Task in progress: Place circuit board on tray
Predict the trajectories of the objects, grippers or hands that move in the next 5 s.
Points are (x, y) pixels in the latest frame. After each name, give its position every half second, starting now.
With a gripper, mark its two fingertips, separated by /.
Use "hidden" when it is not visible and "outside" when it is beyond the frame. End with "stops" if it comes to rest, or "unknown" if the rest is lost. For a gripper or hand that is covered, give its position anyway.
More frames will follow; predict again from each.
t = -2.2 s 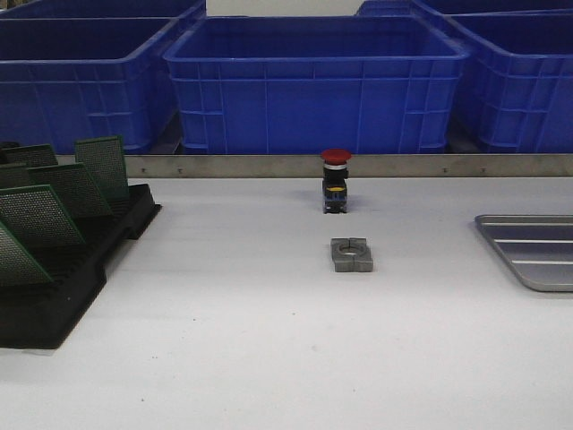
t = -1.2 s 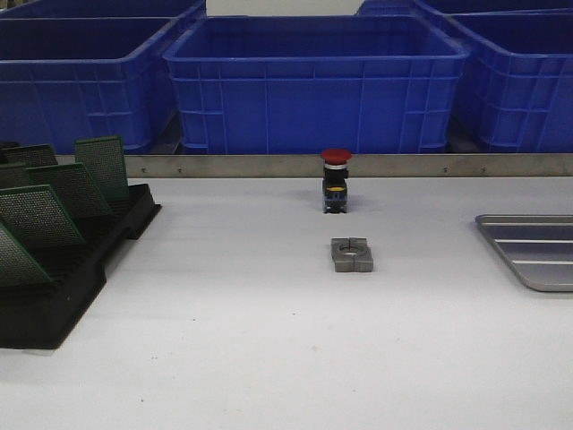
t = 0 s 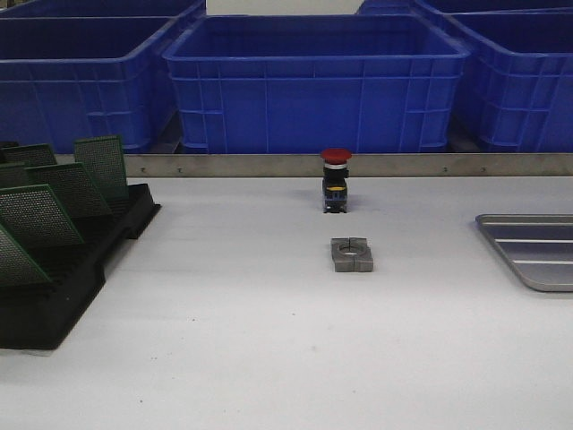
green perforated circuit board: (2, 253) (2, 253) (2, 248) (42, 171) (167, 138) (238, 145) (250, 145) (250, 145) (250, 145) (250, 146) (249, 151)
robot's left gripper: outside outside outside outside (166, 122)/(166, 123) (234, 149)/(234, 150) stops
robot's right gripper: outside outside outside outside outside outside outside outside outside (366, 120)/(399, 102) (277, 166)/(293, 144)

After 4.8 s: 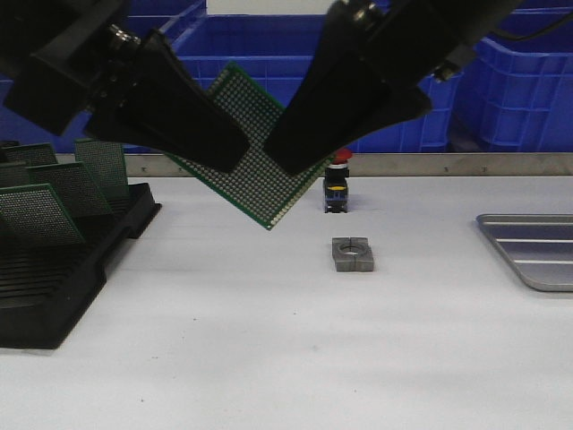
green perforated circuit board: (250, 146) (249, 159) (272, 152) (456, 179) (541, 222) (543, 250) (540, 254) stops
green perforated circuit board: (36, 217) (36, 217) (36, 217) (36, 217) (36, 217) (36, 217) (36, 217) (36, 217) (36, 217) (36, 217) (29, 189)
robot's left gripper: (234, 150)/(235, 151) (234, 156)/(234, 157) (234, 119)/(240, 141) (219, 66)/(229, 83) (219, 65)/(230, 82) (219, 65)/(229, 82) (131, 102)/(111, 146) (27, 128)/outside (49, 162)/(37, 203) (58, 213)/(54, 233) (49, 200)/(49, 201)
robot's right gripper: (296, 135)/(316, 110) (284, 178)/(285, 177) (301, 173)/(301, 173) (488, 165)/(488, 165) (566, 230)/(568, 230) (556, 209)/outside outside outside outside stops

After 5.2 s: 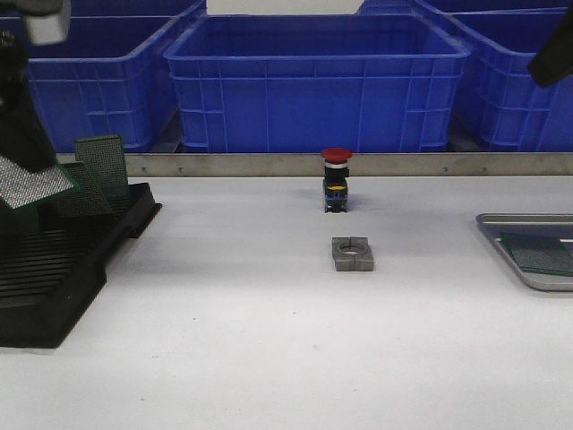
green perforated circuit board: (25, 175) (152, 114) (225, 100) (226, 93) (271, 96) (420, 137) (537, 211) (539, 252) stops
robot's left gripper: (45, 162)/(45, 163) (181, 84)/(182, 85) (251, 52)/(251, 52) (254, 49)/(254, 49) (253, 36)/(258, 48) outside outside outside outside outside outside
robot's right gripper: (554, 72)/outside (374, 66)/(390, 46) (306, 121)/(320, 96) (271, 109)/(275, 105) (277, 103)/(278, 103) (454, 162)/(454, 162) (559, 237)/outside (556, 181)/outside outside outside outside

